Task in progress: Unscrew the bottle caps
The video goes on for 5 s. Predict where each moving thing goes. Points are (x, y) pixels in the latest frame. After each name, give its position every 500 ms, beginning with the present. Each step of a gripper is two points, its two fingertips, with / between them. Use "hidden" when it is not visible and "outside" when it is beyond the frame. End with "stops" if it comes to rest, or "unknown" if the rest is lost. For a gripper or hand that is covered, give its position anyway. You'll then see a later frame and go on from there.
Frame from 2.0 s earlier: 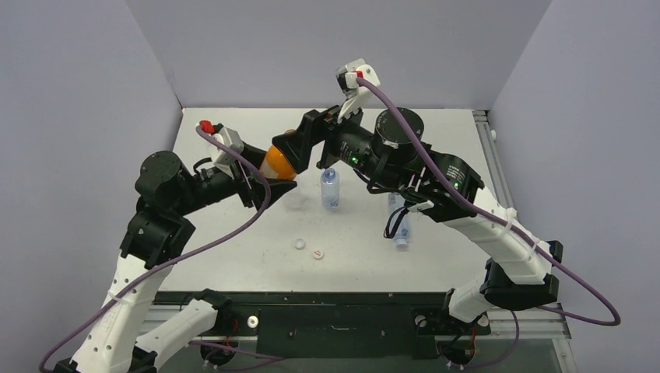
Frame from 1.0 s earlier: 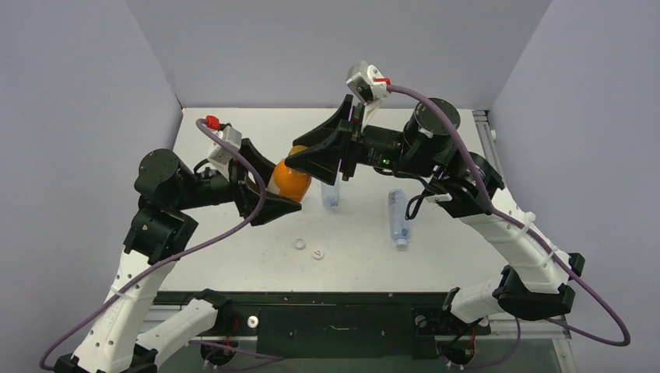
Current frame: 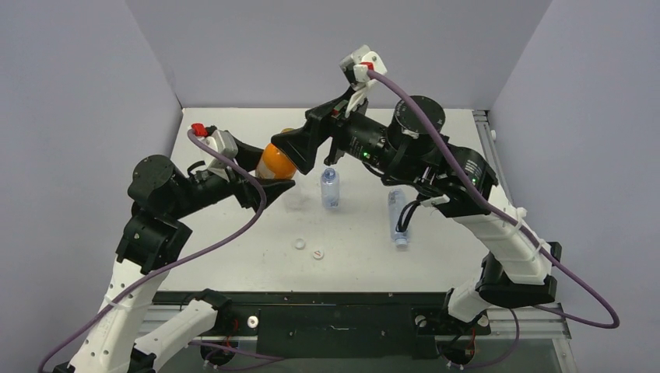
orange juice bottle: (274, 163) (278, 168) (284, 177) (284, 177) (277, 165) (280, 172) (287, 189) (284, 179) (282, 169) stops
gold bottle cap: (289, 136) (292, 142) (296, 151) (299, 157) hidden hidden (321, 149) (366, 162) hidden hidden (345, 239)
robot's left gripper: (284, 160)/(294, 180) (281, 158)/(293, 177) (296, 181)/(300, 202) (293, 171)/(300, 192) (282, 159)/(294, 178) (290, 170)/(298, 190) (300, 197)/(298, 219) (291, 176)/(296, 199) stops
robot's right gripper: (273, 137)/(301, 116) (277, 139)/(286, 132) (287, 163)/(289, 151) (284, 143)/(304, 121) (277, 135)/(288, 128) (284, 147)/(290, 138) (303, 165)/(302, 152) (353, 185)/(360, 180) (336, 233)/(344, 230) (332, 236)/(340, 233) (323, 199)/(346, 189)

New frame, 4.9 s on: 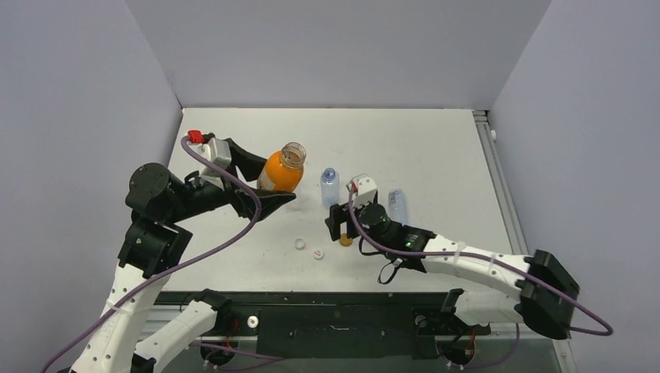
orange juice bottle: (282, 171) (287, 176) (290, 180) (322, 174) (355, 167) (372, 179) (373, 192) stops
robot's left gripper: (288, 171)/(295, 192) (292, 178)/(299, 198) (296, 184)/(301, 204) (297, 187)/(302, 208) (284, 177)/(299, 208) (272, 172)/(293, 199) (268, 173)/(290, 200) (268, 175)/(289, 203) (269, 178)/(289, 207) (271, 178)/(290, 209) (274, 179)/(291, 213)
robot's right gripper: (325, 220)/(348, 211) (330, 171)/(343, 144) (291, 192)/(303, 168) (288, 173)/(293, 165) (341, 147)/(351, 143) (368, 165)/(378, 164) (367, 179)/(376, 179) (363, 182)/(377, 181) (377, 169)/(402, 173) (389, 216)/(412, 223) (392, 226)/(405, 231)

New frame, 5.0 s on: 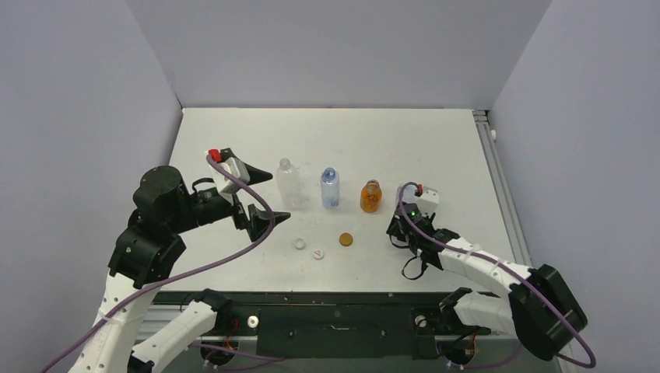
clear water bottle with red label: (404, 213) (383, 147) (285, 171) (266, 179) (268, 182) (269, 176) (270, 174) (269, 173) (269, 173) (277, 179) (281, 192)
white water bottle cap: hidden hidden hidden hidden (304, 197) hidden hidden hidden hidden hidden (294, 157)
robot's left gripper: (275, 178)/(291, 213) (266, 161)/(281, 202) (277, 172)/(283, 190) (280, 177)/(282, 186) (274, 171)/(278, 183) (279, 169)/(287, 182) (278, 167)/(287, 179) (278, 166)/(286, 178) (278, 165)/(286, 177) (289, 169)/(294, 183) (295, 189)/(295, 205)
robot's right gripper: (393, 224)/(406, 229) (372, 152)/(386, 153) (290, 204)/(303, 197) (276, 211)/(288, 203) (290, 169)/(315, 154) (285, 144)/(310, 127) (270, 138)/(284, 130) (269, 137)/(287, 128) (267, 139)/(275, 135) (267, 142)/(272, 134) (273, 171)/(275, 140)

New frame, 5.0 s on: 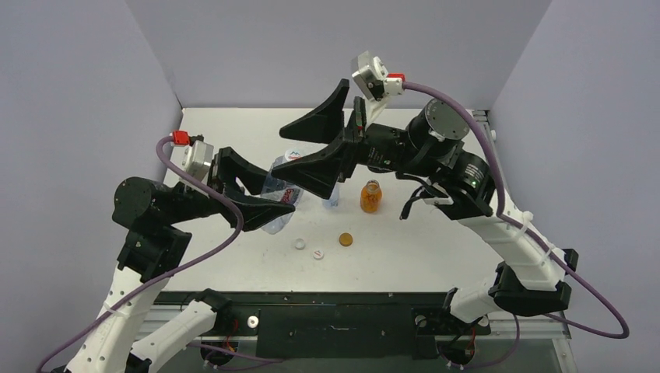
clear water bottle with red label: (282, 193) (275, 176) (268, 159) (271, 163) (273, 192) (275, 190) (270, 165) (270, 166) (273, 179) (276, 189) (272, 177)
white water bottle cap: (294, 157) (286, 139) (279, 122) (277, 123) (283, 155) (287, 153) (283, 128) (281, 129) (286, 143) (290, 155) (287, 144)
robot's left gripper: (295, 188)/(296, 204) (280, 155)/(288, 168) (276, 151)/(286, 163) (277, 153)/(286, 164) (287, 187)/(287, 204) (290, 185)/(290, 202) (281, 156)/(289, 170) (280, 155)/(288, 168) (293, 181)/(294, 197) (290, 182)/(292, 199) (280, 162)/(287, 177)
robot's right gripper: (273, 169)/(278, 136) (276, 124)/(305, 108) (265, 127)/(278, 120) (266, 123)/(274, 118) (272, 167)/(271, 155) (283, 175)/(290, 135) (258, 133)/(285, 114) (262, 128)/(272, 122) (265, 163)/(267, 151) (265, 160)/(286, 126) (268, 141)/(285, 128)

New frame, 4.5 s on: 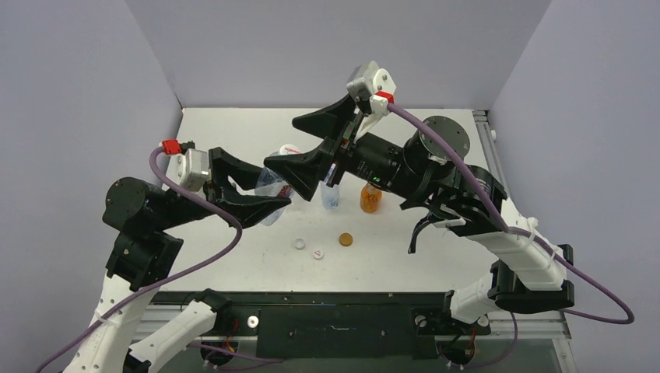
clear water bottle with red label: (275, 186) (272, 176) (273, 175) (280, 187) (285, 185) (320, 197) (356, 210) (364, 222) stops
white water bottle cap: (290, 152) (287, 143) (290, 143) (315, 175) (330, 250) stops
robot's left gripper: (289, 180)/(291, 196) (280, 162)/(287, 177) (286, 173)/(291, 188) (292, 182)/(294, 198) (290, 177)/(294, 192) (286, 166)/(297, 207) (268, 175)/(291, 201) (259, 183)/(285, 203) (251, 194)/(278, 209) (241, 187)/(270, 198) (217, 175)/(246, 177)
robot's right gripper: (266, 158)/(288, 125) (268, 141)/(284, 130) (274, 153)/(279, 143) (273, 189)/(285, 150) (278, 159)/(284, 150) (279, 163)/(285, 155) (353, 183)/(360, 179) (365, 208)/(373, 205) (362, 208)/(370, 206) (355, 206)/(379, 198) (432, 162)/(459, 172)

